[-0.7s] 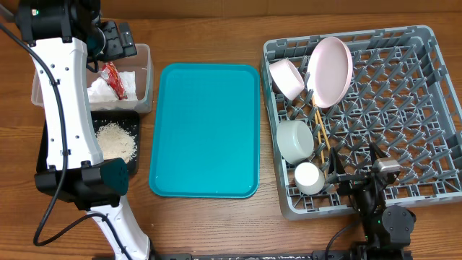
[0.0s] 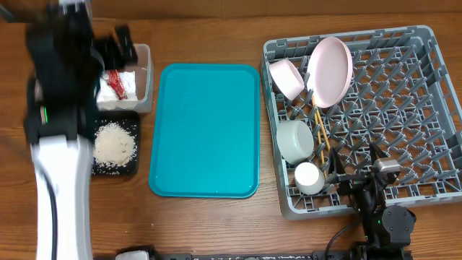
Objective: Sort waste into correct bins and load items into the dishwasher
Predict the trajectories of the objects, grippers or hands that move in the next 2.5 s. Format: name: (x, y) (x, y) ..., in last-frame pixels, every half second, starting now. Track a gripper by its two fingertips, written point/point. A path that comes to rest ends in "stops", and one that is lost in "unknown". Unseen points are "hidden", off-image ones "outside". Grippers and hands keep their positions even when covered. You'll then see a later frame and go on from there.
robot's left gripper: (81, 39)/(126, 31) (102, 134)/(146, 131) (109, 149)/(151, 147) (117, 154)/(157, 154) stops

